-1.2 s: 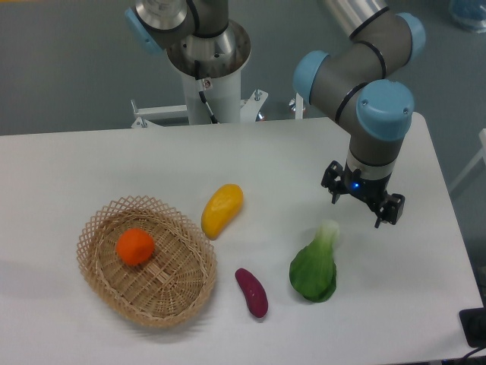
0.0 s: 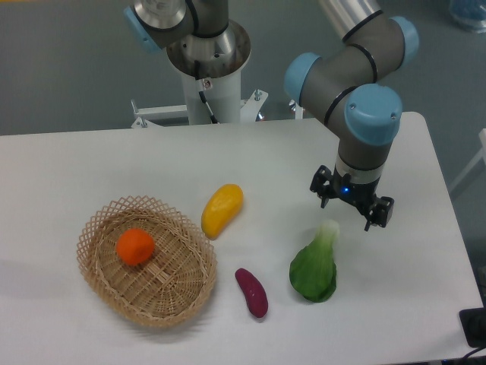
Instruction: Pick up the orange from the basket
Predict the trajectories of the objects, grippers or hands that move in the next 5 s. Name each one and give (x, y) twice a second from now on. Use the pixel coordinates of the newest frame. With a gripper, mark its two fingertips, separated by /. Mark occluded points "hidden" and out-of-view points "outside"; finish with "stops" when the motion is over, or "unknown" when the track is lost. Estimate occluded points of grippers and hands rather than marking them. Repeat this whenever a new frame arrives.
orange: (135, 246) (135, 246) (135, 246) (135, 246) (135, 246) (135, 246) (135, 246) (135, 248) (136, 250) (136, 252) (154, 253)
gripper: (369, 226)/(328, 205) (356, 231)/(316, 211) (326, 244)/(285, 224) (260, 258)/(221, 235) (202, 257)/(169, 230) (185, 253)/(153, 226) (174, 254)/(142, 227) (149, 250)/(118, 223) (142, 255)/(110, 230) (145, 260)/(125, 243) (143, 256)/(127, 243)

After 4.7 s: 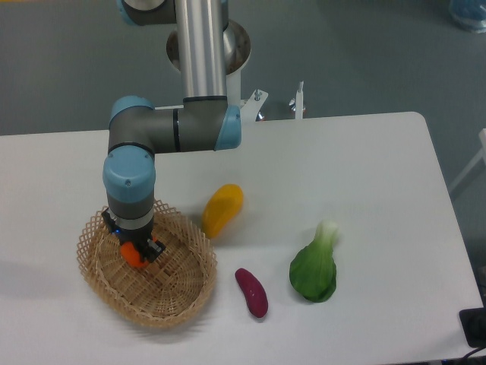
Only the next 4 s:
orange: (136, 252) (162, 254) (194, 254) (241, 252) (303, 237) (345, 222) (358, 221) (365, 222) (368, 221)
gripper: (144, 259)/(127, 245) (149, 256)/(132, 243) (201, 263)/(181, 252) (248, 258)/(230, 249) (307, 249)/(287, 241) (357, 226)/(335, 216) (369, 229)/(349, 219) (375, 229)/(354, 217) (379, 227)/(359, 215)

